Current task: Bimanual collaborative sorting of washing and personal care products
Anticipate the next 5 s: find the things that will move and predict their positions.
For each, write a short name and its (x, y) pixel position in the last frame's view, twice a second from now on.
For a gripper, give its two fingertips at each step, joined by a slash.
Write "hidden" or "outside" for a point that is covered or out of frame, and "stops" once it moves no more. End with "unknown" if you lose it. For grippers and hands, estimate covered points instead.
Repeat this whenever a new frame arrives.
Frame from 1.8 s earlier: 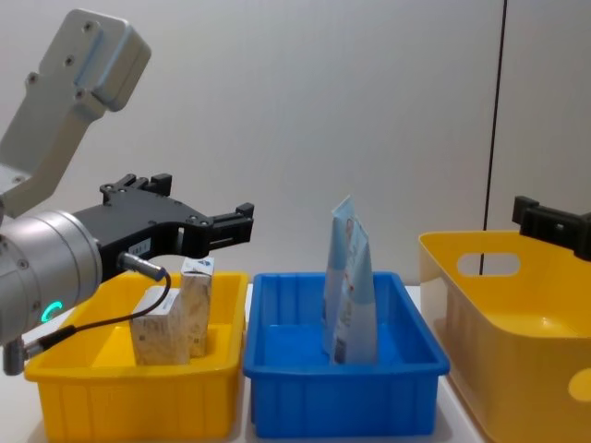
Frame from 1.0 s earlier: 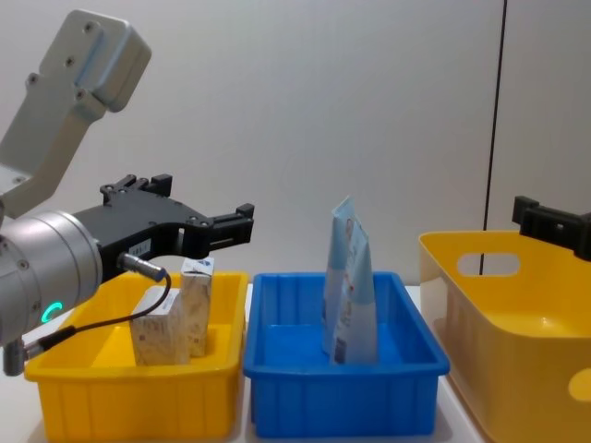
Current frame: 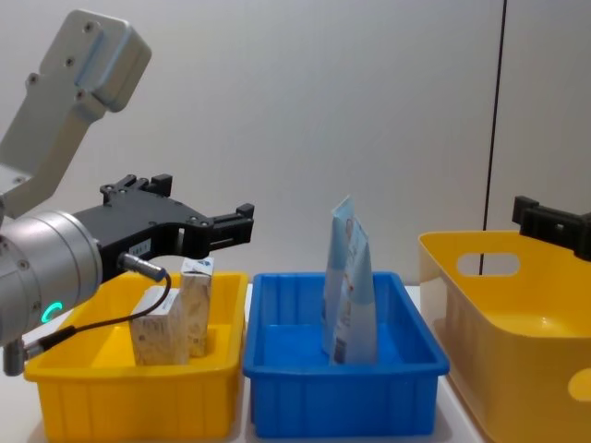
left gripper: (163, 182)/(247, 212) (160, 195)/(243, 224) (135, 229)/(220, 254) (126, 260)/(211, 275) (117, 281)/(199, 294) (112, 299)/(190, 311) (109, 310)/(186, 322) (111, 313)/(187, 323) (126, 309)/(193, 318) (132, 311)/(182, 317) (134, 312)/(176, 316)

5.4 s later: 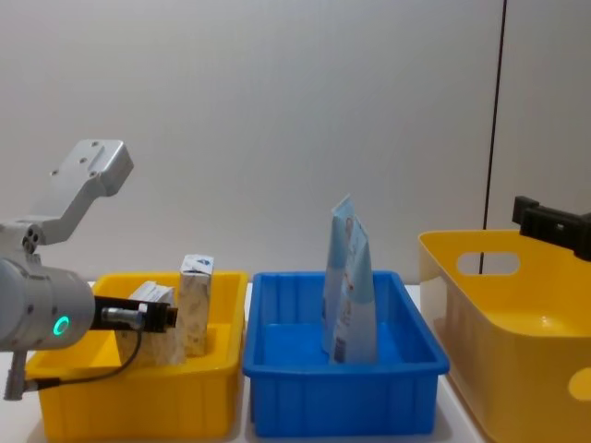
white floral tissue pack: (151, 334) (163, 304) (185, 255) (225, 222) (265, 218) (299, 232) (329, 248) (354, 268) (370, 280) (374, 282) (377, 282)
left gripper: (133, 311)/(174, 316) (143, 276)/(183, 284) (168, 220)/(207, 231) (209, 186)/(245, 199) (256, 177)/(285, 195) (292, 184)/(318, 209) (325, 193)/(348, 225) (352, 205)/(374, 244) (368, 212)/(391, 254) (372, 213)/(395, 255) (374, 214)/(398, 256)

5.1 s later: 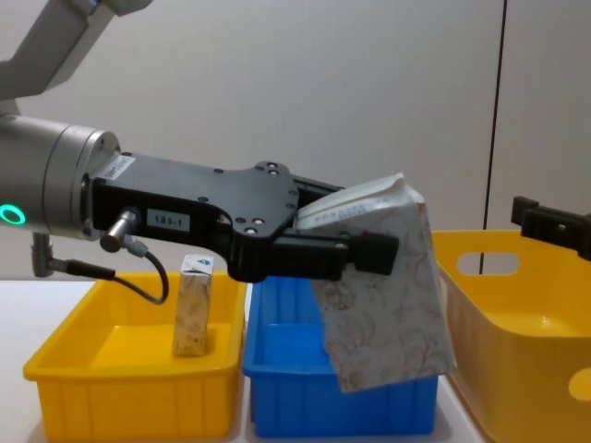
right gripper: (514, 209)/(589, 192) (511, 210)/(581, 189) (516, 221)/(567, 186) (543, 258)/(557, 205) (561, 291)/(544, 223) (538, 309)/(516, 236) (497, 316)/(483, 242) (457, 324)/(451, 248) (417, 328)/(419, 254) (387, 336)/(396, 261) (372, 333)/(386, 272)

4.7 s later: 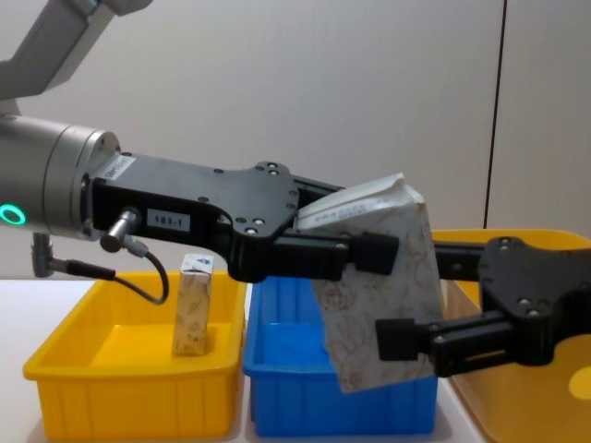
white floral tissue pack: (378, 282) (378, 282) (380, 284) (384, 279) (411, 254) (461, 219) (511, 183) (550, 161) (569, 174) (582, 195) (553, 260)
left gripper: (375, 214)/(398, 256) (375, 214)/(398, 256) (376, 211)/(399, 262) (375, 202)/(397, 271) (370, 194)/(388, 268) (363, 189)/(380, 258) (355, 183)/(373, 249) stops
right gripper: (378, 340)/(390, 264) (368, 329)/(384, 277) (369, 320)/(386, 283) (373, 314)/(391, 279) (399, 287)/(420, 257) (447, 247)/(472, 222) (495, 207)/(523, 187) (530, 181)/(562, 166) (545, 192)/(578, 178) (556, 213)/(589, 199) (553, 224)/(589, 209)

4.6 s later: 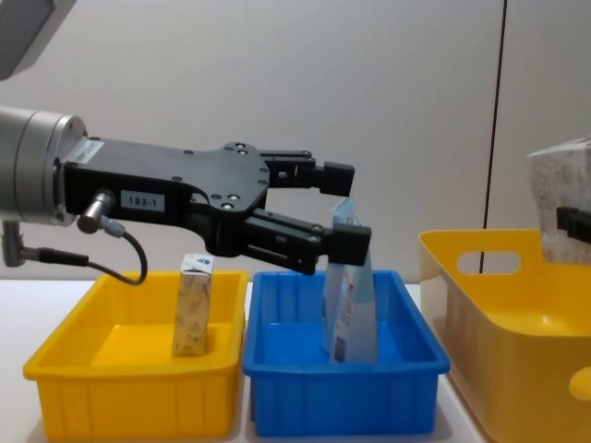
white floral tissue pack: (585, 200) (545, 275) (510, 334) (502, 332) stops
left gripper: (353, 181)/(370, 246) (353, 181)/(370, 246) (351, 180)/(370, 244) (335, 181)/(364, 235) (316, 184)/(357, 231) (307, 188)/(353, 232) (304, 190)/(351, 233) stops
right gripper: (558, 218)/(589, 204) (552, 226)/(589, 211) (546, 233)/(589, 216) (544, 234)/(589, 218) (543, 234)/(589, 218) (542, 234)/(589, 218) (513, 226)/(580, 210) (462, 212)/(533, 198) (409, 216)/(480, 203) (374, 240)/(446, 223) (352, 252)/(422, 232)

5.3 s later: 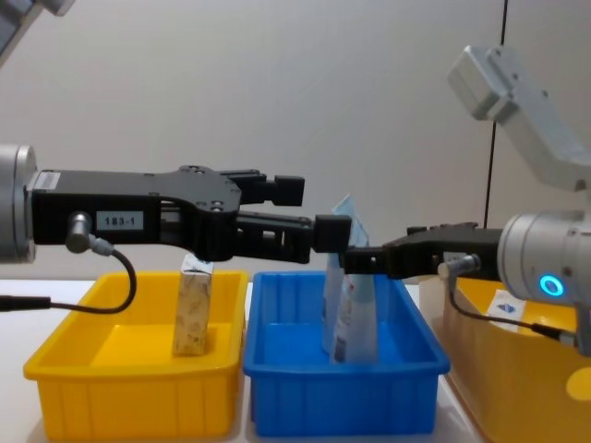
light blue and white cleanser tube: (355, 306) (355, 306) (355, 306) (361, 306) (368, 306) (371, 301) (374, 271) (386, 197) (416, 114) (464, 76) (502, 67)
right gripper: (341, 259)/(410, 236) (331, 271)/(401, 248) (329, 275)/(396, 252) (341, 271)/(383, 256) (353, 267)/(370, 259) (357, 261)/(374, 253) (361, 227)/(379, 221) (377, 151)/(396, 150) (413, 65)/(431, 68) (466, 23)/(485, 28) (504, 13)/(523, 18)

